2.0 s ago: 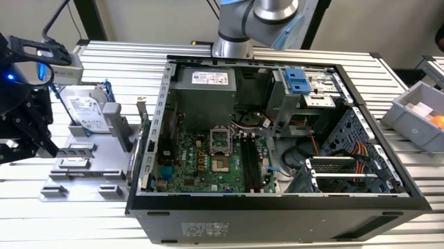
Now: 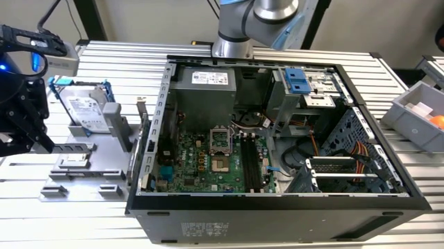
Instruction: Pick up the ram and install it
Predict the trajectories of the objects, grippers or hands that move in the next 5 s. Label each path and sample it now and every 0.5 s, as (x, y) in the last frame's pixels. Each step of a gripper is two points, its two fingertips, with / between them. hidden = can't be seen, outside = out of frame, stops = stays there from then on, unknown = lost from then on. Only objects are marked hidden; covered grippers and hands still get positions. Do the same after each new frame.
RAM stick: (53, 148) (52, 147) (50, 146) (49, 145) (48, 144) (46, 142) (44, 140) (43, 138) (41, 136) stops
gripper: (46, 150)/(46, 150) (45, 149)/(45, 149) (44, 148)/(44, 148) (43, 147)/(43, 147) (41, 146)/(41, 146) (40, 144)/(40, 144) (38, 142)/(38, 142) (36, 140)/(36, 140) (34, 138)/(34, 138) (32, 135)/(32, 135) (31, 135)/(31, 135)

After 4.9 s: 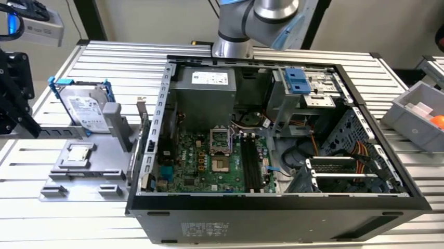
RAM stick: (40, 133) (41, 132) (44, 132) (50, 132) (57, 133) (66, 133) (74, 133) (80, 133) (87, 133) (93, 133) (100, 133)
gripper: (31, 135)/(31, 135) (31, 134)/(31, 134) (37, 134)/(37, 134) (45, 134)/(45, 134) (53, 135)/(53, 135) (62, 134)/(62, 134) (71, 134)/(71, 134) (79, 134)/(79, 134) (87, 134)/(87, 134) (94, 134)/(94, 134) (101, 134)/(101, 134)

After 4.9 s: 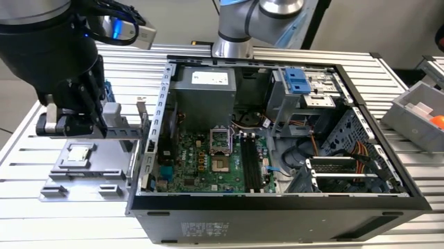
RAM stick: (99, 133) (105, 133) (112, 133) (119, 133) (126, 133) (133, 133) (140, 133) (147, 133) (154, 133) (161, 133) (167, 133)
gripper: (99, 134)/(99, 134) (107, 134)/(107, 134) (114, 134)/(114, 134) (122, 134)/(122, 134) (130, 134)/(130, 134) (137, 134)/(137, 134) (144, 134)/(144, 134) (152, 134)/(152, 134) (159, 134)/(159, 134) (165, 134)/(165, 134) (172, 134)/(172, 134)

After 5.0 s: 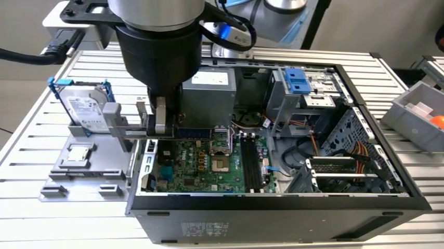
RAM stick: (167, 133) (174, 133) (180, 133) (186, 133) (192, 133) (198, 133) (206, 133) (214, 133) (222, 133) (230, 133) (238, 133)
gripper: (172, 134)/(172, 134) (178, 134)/(178, 134) (185, 134)/(185, 134) (191, 134)/(191, 134) (198, 134)/(198, 134) (205, 134)/(205, 134) (213, 134)/(213, 134) (220, 134)/(220, 134) (228, 134)/(228, 134) (235, 134)/(235, 134) (243, 134)/(243, 134)

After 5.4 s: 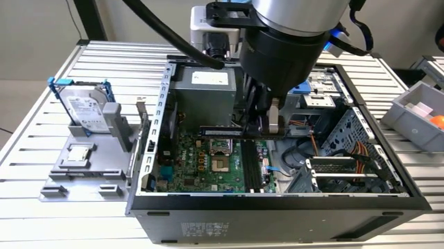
RAM stick: (243, 133) (248, 131) (252, 130) (255, 127) (257, 123) (259, 119) (263, 116) (267, 112) (271, 109) (273, 108) (274, 107)
gripper: (248, 134)/(248, 134) (252, 133)/(252, 133) (255, 131)/(255, 131) (259, 129)/(259, 129) (262, 126)/(262, 126) (262, 120)/(262, 120) (266, 117)/(266, 117) (270, 114)/(270, 114) (274, 110)/(274, 110) (276, 108)/(276, 108) (277, 107)/(277, 107)

